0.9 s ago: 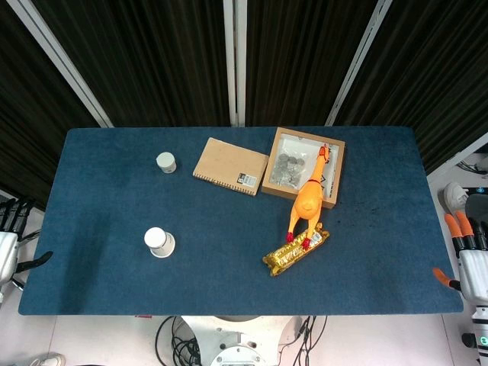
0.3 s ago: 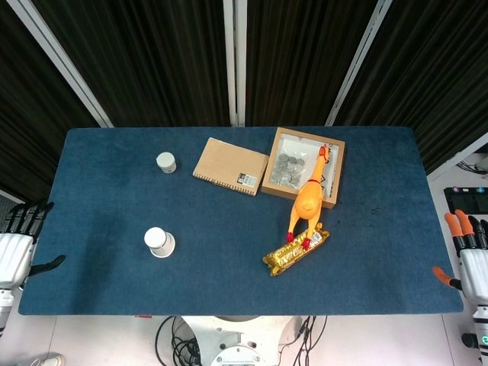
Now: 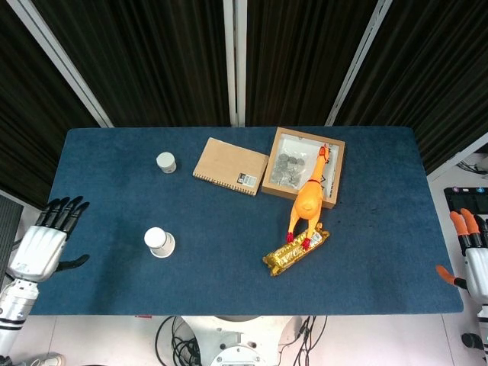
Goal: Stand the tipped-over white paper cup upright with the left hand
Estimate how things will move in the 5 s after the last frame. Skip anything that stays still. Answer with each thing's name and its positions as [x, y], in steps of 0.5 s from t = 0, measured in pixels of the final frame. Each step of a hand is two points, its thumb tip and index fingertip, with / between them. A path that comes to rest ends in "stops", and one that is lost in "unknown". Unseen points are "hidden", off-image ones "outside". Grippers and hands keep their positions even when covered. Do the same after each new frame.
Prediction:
white paper cup: [159, 242] [159, 242] [159, 242] [161, 241] [167, 238] [170, 235] [163, 233] [157, 234] [157, 234] [157, 234] [163, 235]
left robot hand: [88, 256]/[88, 203] [140, 260]/[162, 213] [151, 259]/[175, 219] [155, 250]/[167, 223] [160, 248]/[169, 221] [162, 248]/[169, 217] [158, 248]/[165, 207] [153, 256]/[171, 210] [159, 253]/[175, 211] [160, 252]/[174, 216] [166, 250]/[175, 222]
right robot hand: [437, 267]/[452, 213] [442, 265]/[461, 210] [445, 266]/[464, 212] [443, 268]/[461, 213] [441, 268]/[459, 214] [437, 269]/[453, 215] stops

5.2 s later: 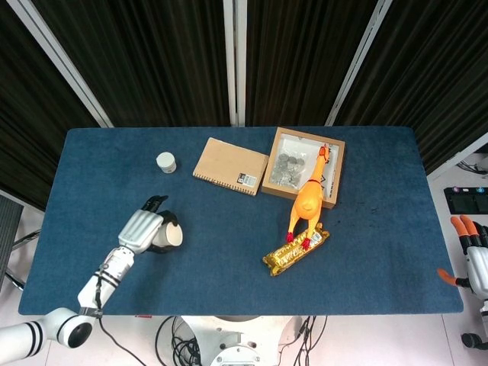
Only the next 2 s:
white paper cup: [166, 235] [166, 213] [161, 212] [160, 215] [158, 213]
left robot hand: [169, 249]/[176, 225] [169, 227]/[169, 200] [166, 223]/[162, 200] [165, 227]/[160, 202] [161, 228]/[156, 197]

